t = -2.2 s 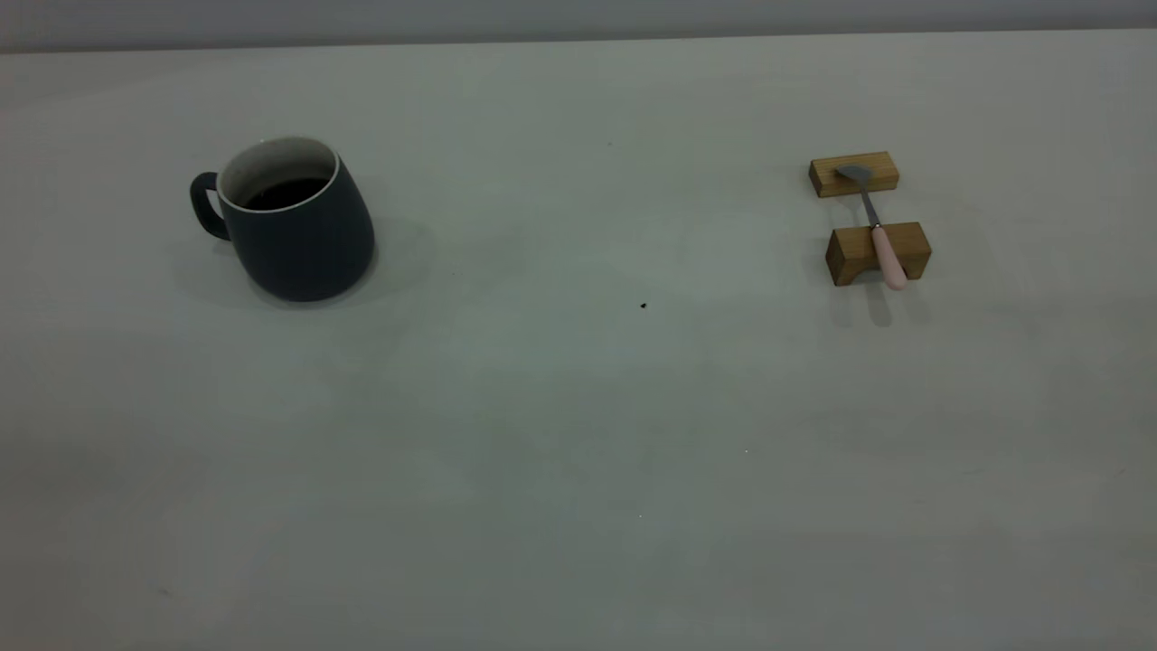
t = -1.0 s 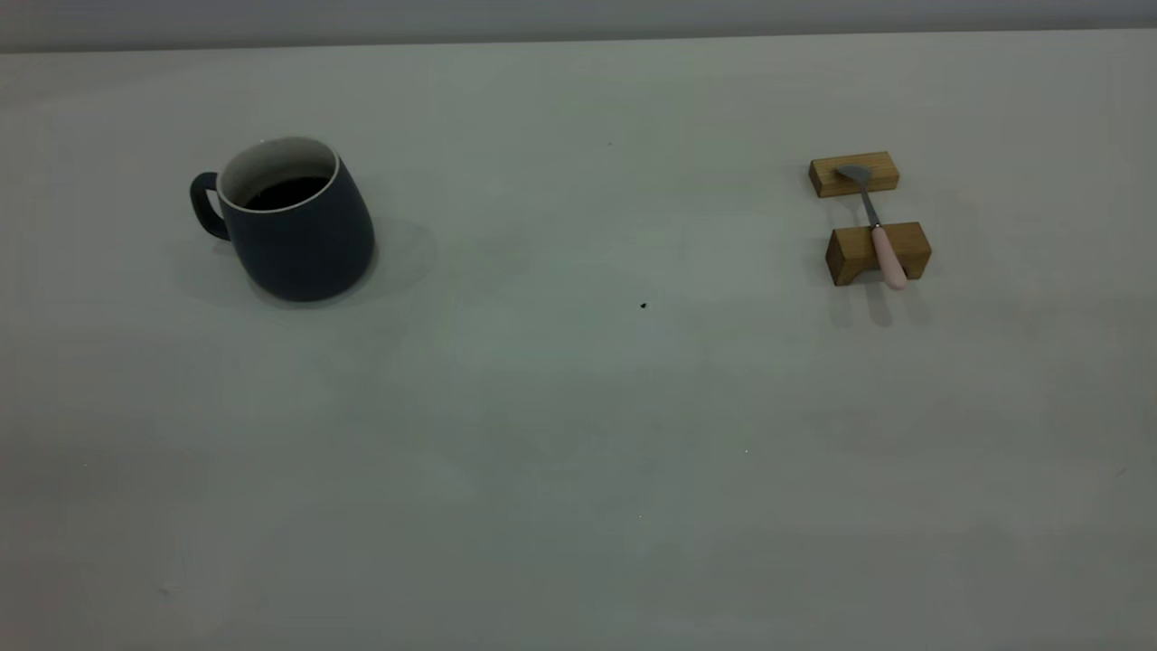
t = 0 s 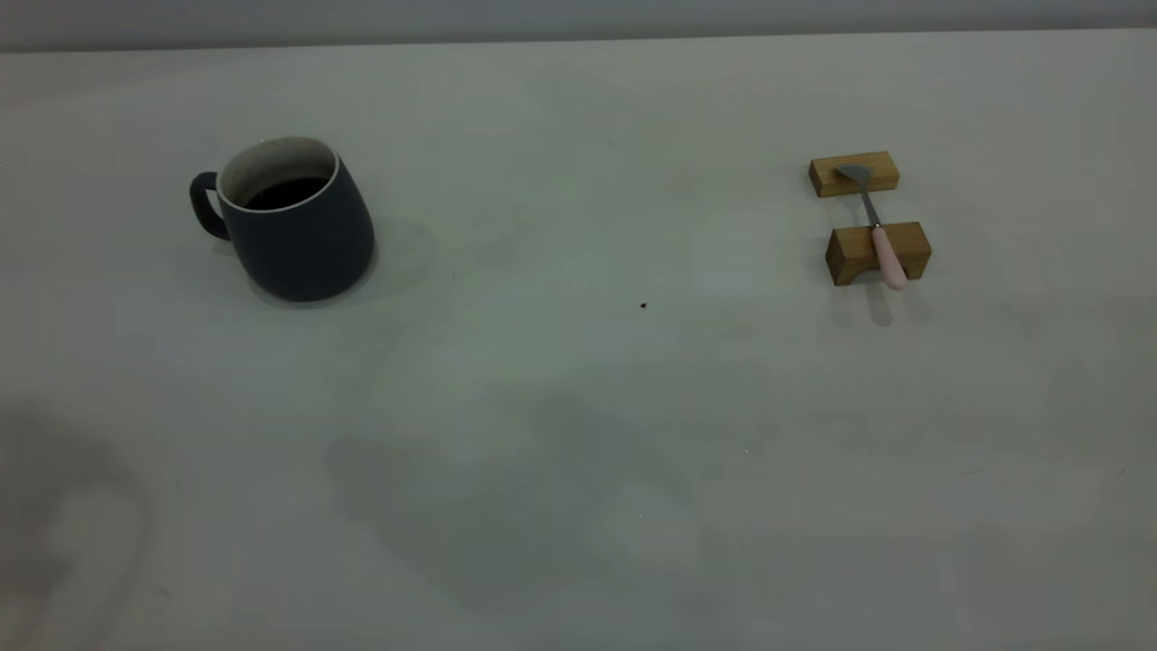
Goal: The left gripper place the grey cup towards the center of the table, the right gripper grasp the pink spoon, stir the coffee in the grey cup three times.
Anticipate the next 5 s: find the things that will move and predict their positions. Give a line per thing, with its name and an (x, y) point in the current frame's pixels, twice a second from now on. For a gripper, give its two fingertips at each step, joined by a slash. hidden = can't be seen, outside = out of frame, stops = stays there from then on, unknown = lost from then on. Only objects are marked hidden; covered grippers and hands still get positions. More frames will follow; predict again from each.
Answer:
grey cup of coffee: (291, 219) (291, 219) (291, 219) (291, 219) (373, 219) (469, 230) (517, 237) stops
robot's left gripper: outside outside (175, 119)/(149, 182) (227, 155)/(197, 202) (306, 174)/(289, 203) (410, 181)/(395, 212) (466, 182)/(450, 226) (454, 96)/(445, 162) outside outside outside

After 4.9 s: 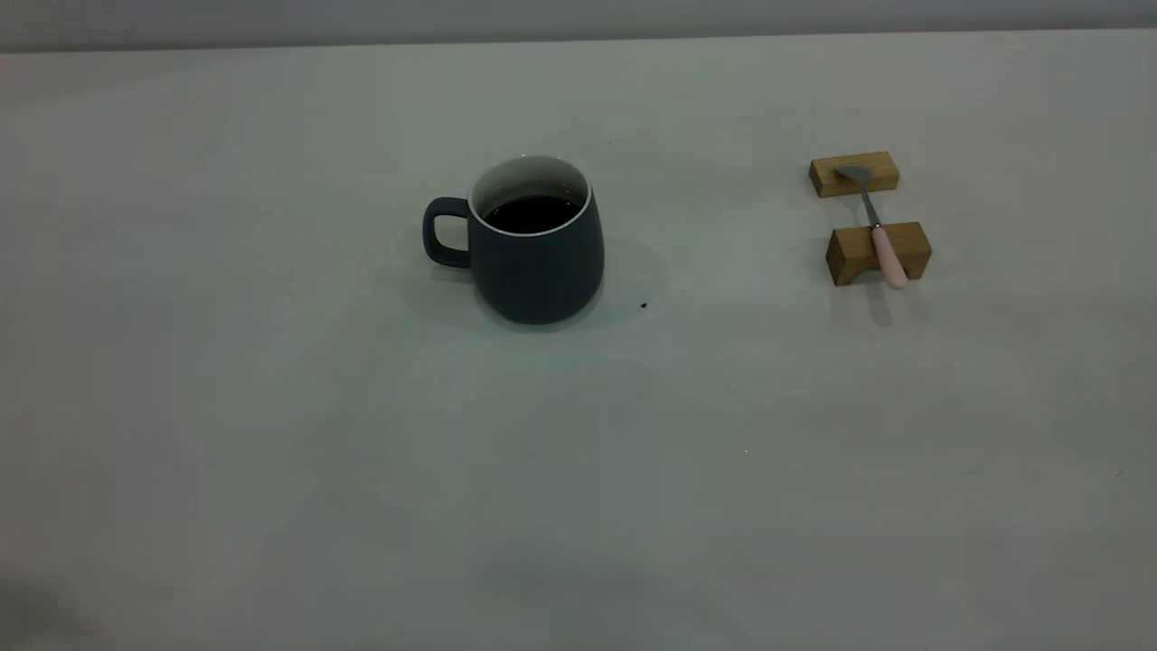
pink-handled spoon: (877, 228) (877, 228) (877, 228) (877, 228) (877, 228) (877, 228) (877, 228) (877, 228) (869, 194) (859, 147) (849, 100)
robot's right gripper: outside outside outside outside outside outside (1020, 108)/(1136, 106) (869, 229)/(961, 221) (847, 276)/(929, 262) (873, 270)/(911, 260) (871, 156)/(886, 155)

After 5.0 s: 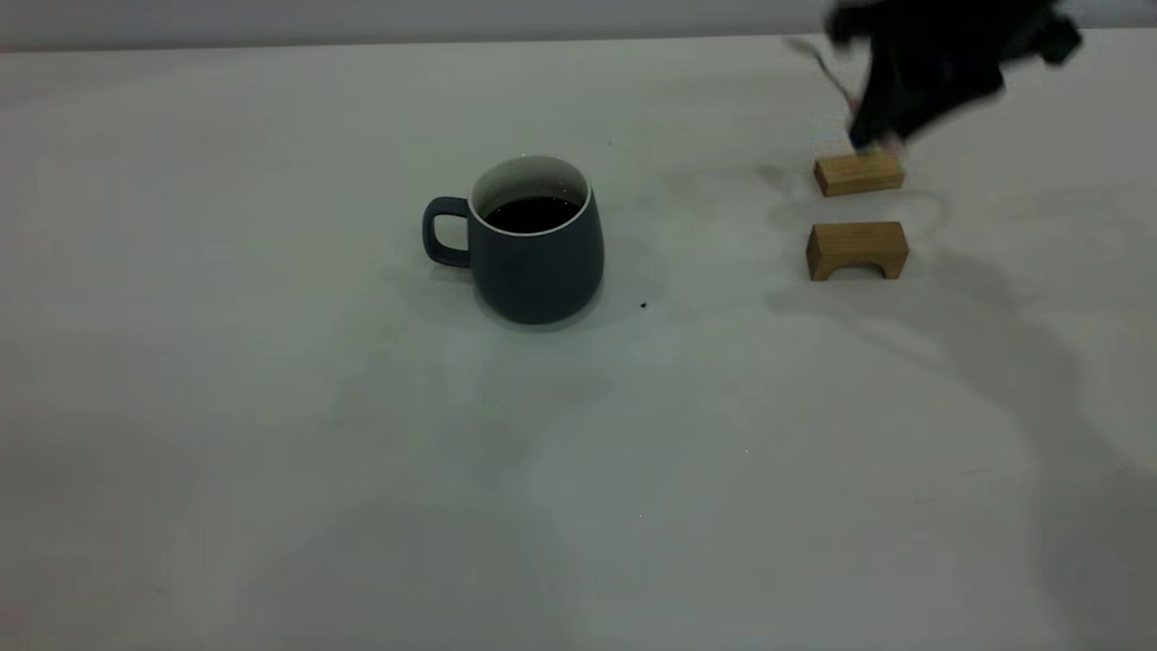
pink-handled spoon: (848, 96) (678, 60) (546, 46) (529, 103) (512, 159) (526, 169) (544, 172) (516, 170) (528, 195) (529, 216) (529, 238)
robot's right gripper: (860, 134)/(877, 135) outside outside (480, 64)/(479, 82) (484, 105)/(484, 122) (534, 148)/(536, 163) (520, 119)/(520, 136) (490, 115)/(491, 133) (505, 146)/(507, 162) (518, 133)/(527, 180) outside/(517, 89)

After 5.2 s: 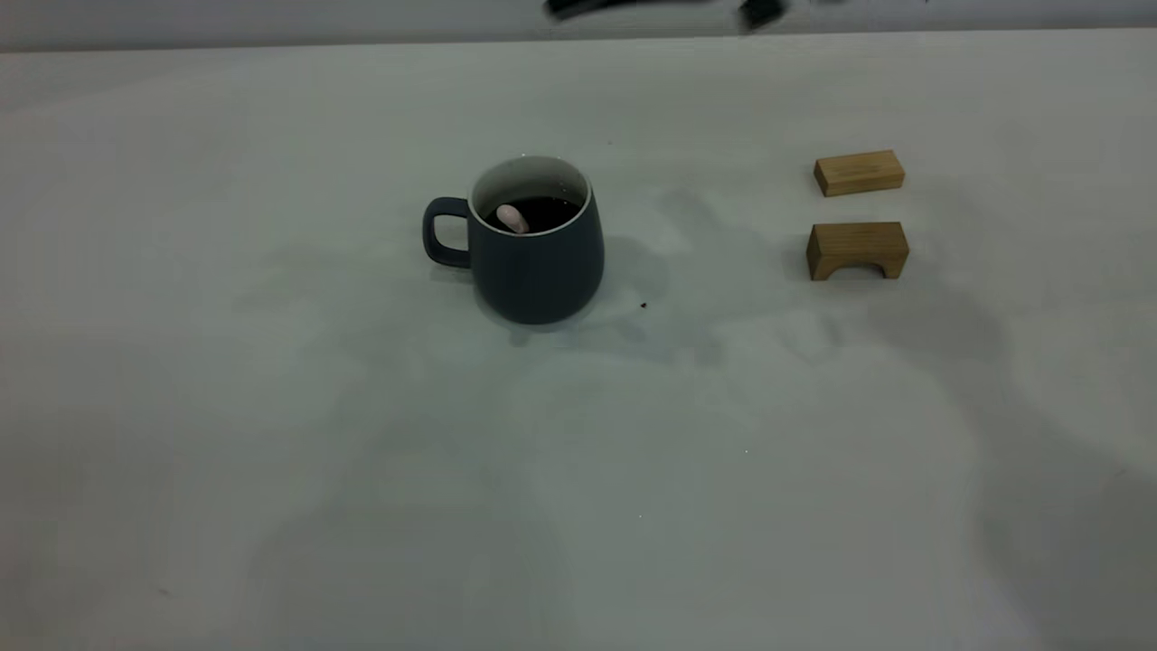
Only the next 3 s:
robot's right gripper: outside/(556, 2) outside outside outside outside outside outside

